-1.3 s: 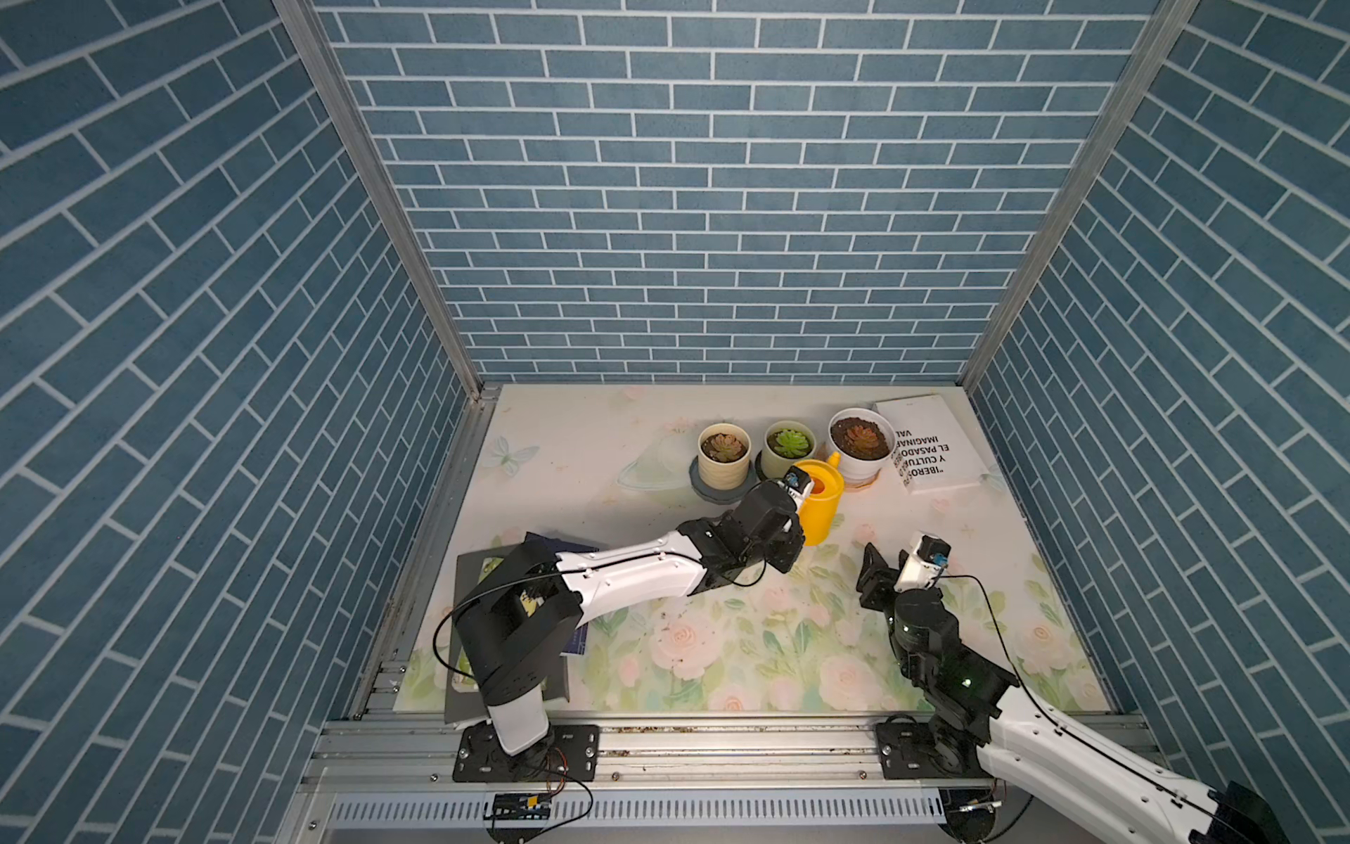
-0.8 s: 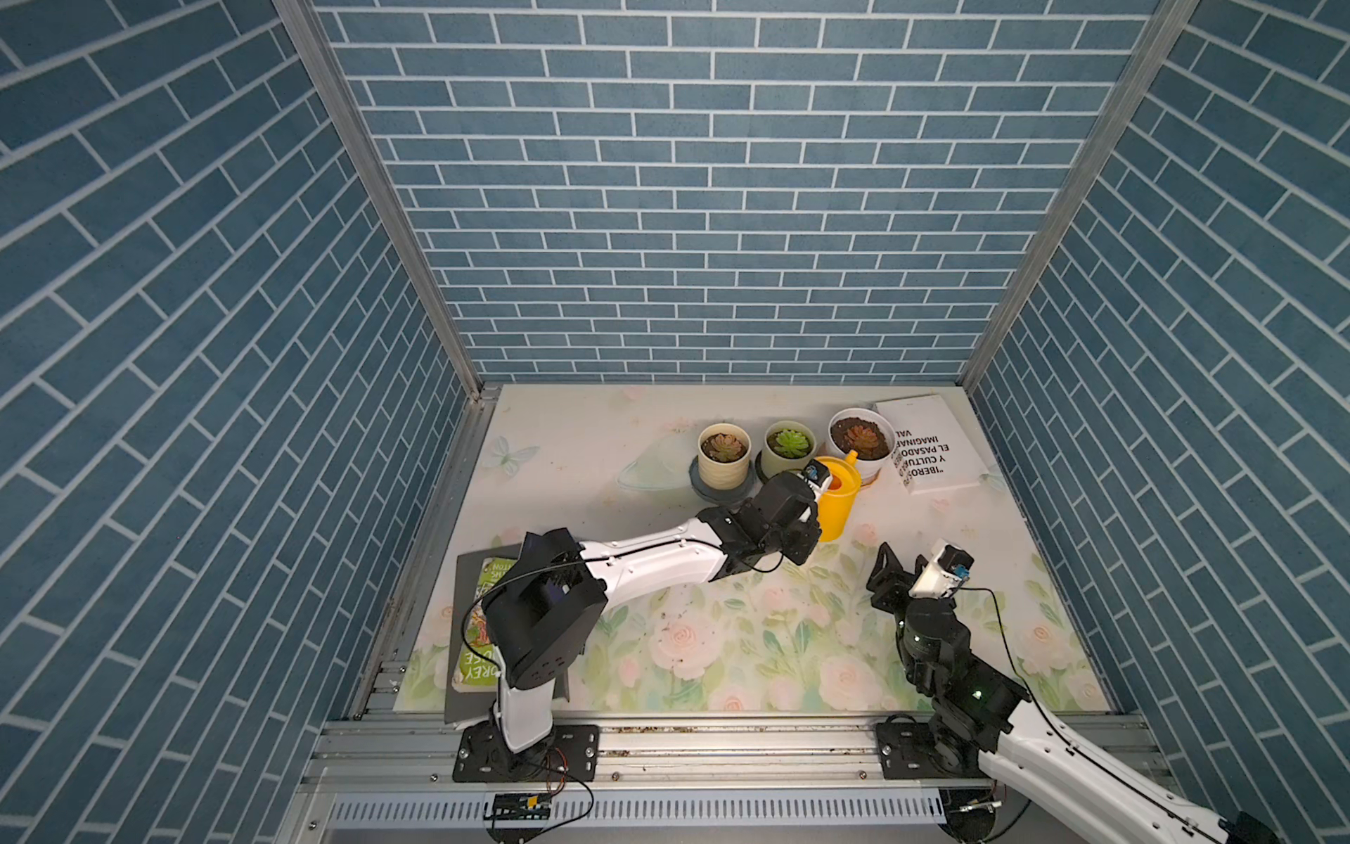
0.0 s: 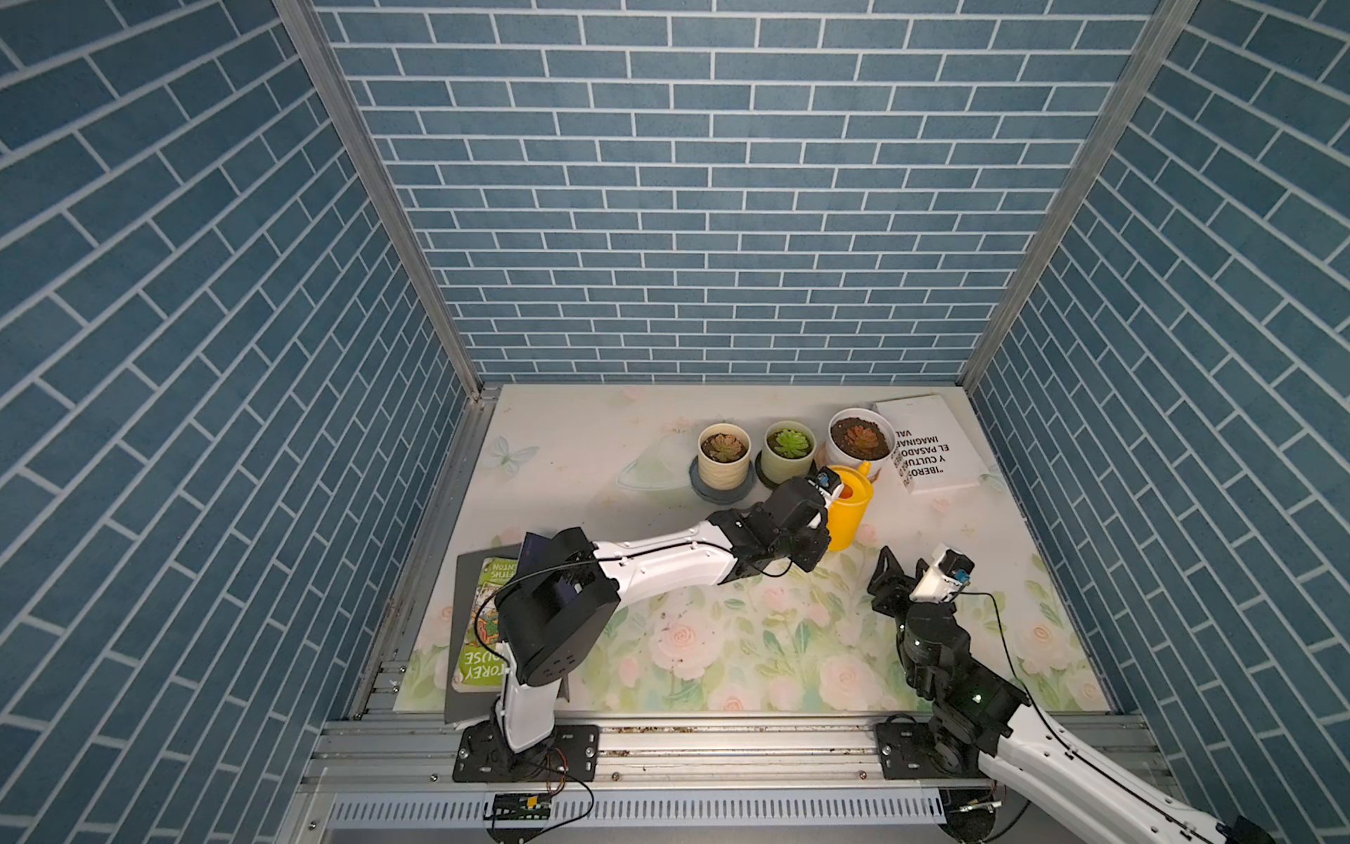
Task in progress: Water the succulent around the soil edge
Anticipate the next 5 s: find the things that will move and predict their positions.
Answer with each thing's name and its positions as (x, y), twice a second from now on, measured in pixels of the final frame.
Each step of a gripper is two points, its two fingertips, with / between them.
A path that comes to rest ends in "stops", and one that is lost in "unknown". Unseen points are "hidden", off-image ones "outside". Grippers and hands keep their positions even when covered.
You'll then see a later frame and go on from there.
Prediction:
yellow watering can: (844, 509) (834, 491) (835, 487) (845, 489) (817, 502) (757, 490) (717, 490) (690, 509) (705, 529) (724, 536) (732, 538)
left gripper: (818, 515)/(829, 523) (809, 500)/(819, 509) (810, 492)/(821, 503) (819, 490)/(832, 500) (793, 500)/(806, 510) (736, 496)/(749, 504) (700, 502)/(713, 509) (678, 530)/(690, 534) (691, 557)/(703, 561) (701, 562)/(718, 568) (690, 552)/(730, 564)
right gripper: (884, 546)/(922, 559) (883, 545)/(921, 558) (882, 544)/(920, 557) (882, 544)/(920, 557) (882, 544)/(920, 557) (882, 544)/(920, 557) (882, 544)/(920, 557) (875, 544)/(911, 554) (861, 545)/(899, 551) (854, 546)/(891, 550) (852, 541)/(888, 547)

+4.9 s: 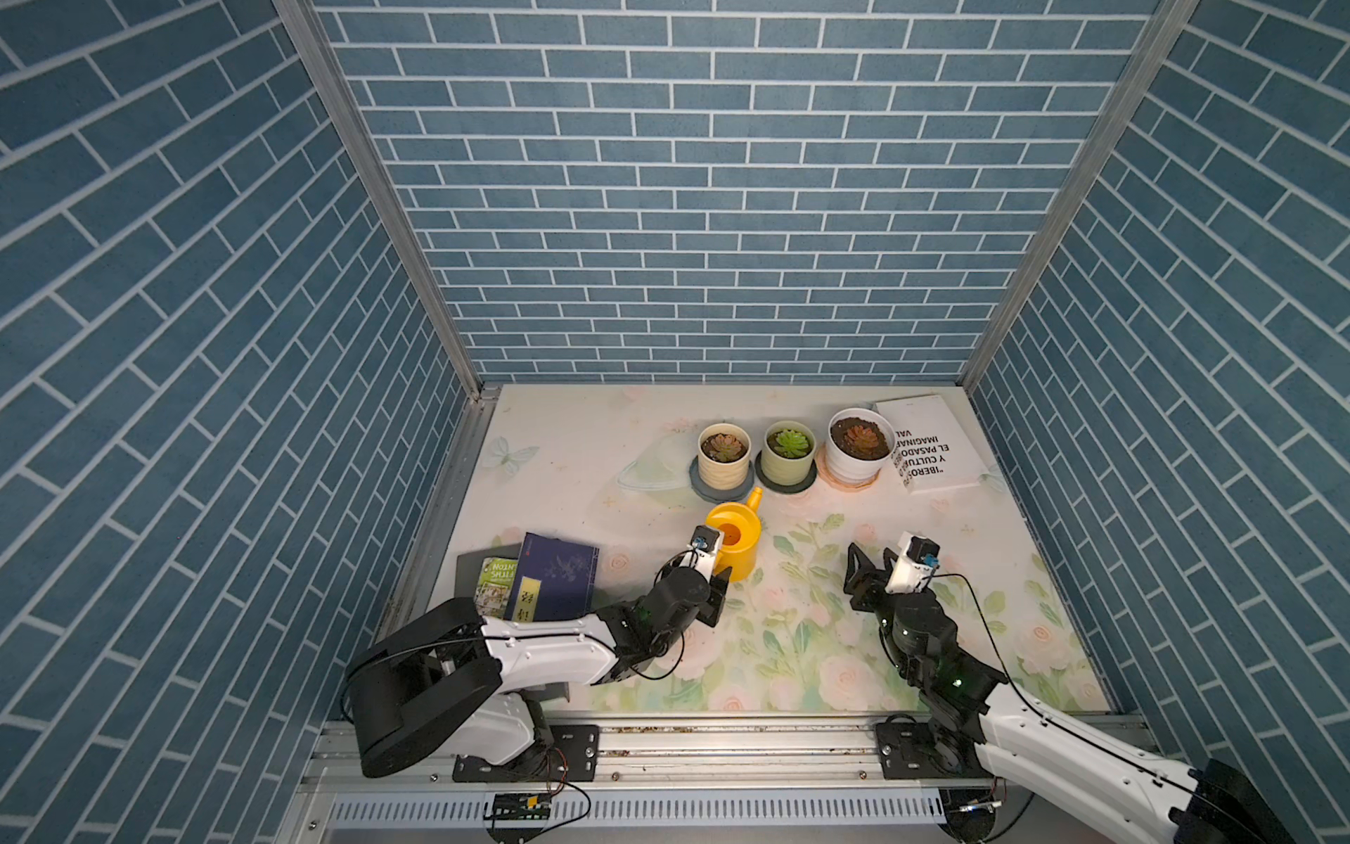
left gripper: (696, 555)/(730, 568) (664, 540)/(732, 551) (593, 496)/(664, 485) (554, 485)/(614, 468) (502, 483)/(559, 459) (485, 512)/(542, 490) (495, 500)/(550, 486) stops
right gripper: (852, 542)/(888, 549) (850, 538)/(890, 542) (831, 506)/(886, 513) (833, 489)/(886, 499) (840, 485)/(891, 496) (843, 485)/(896, 498) (850, 485)/(900, 498) (865, 487)/(915, 496) (882, 488)/(933, 494) (899, 490)/(951, 492) (899, 490)/(951, 492)

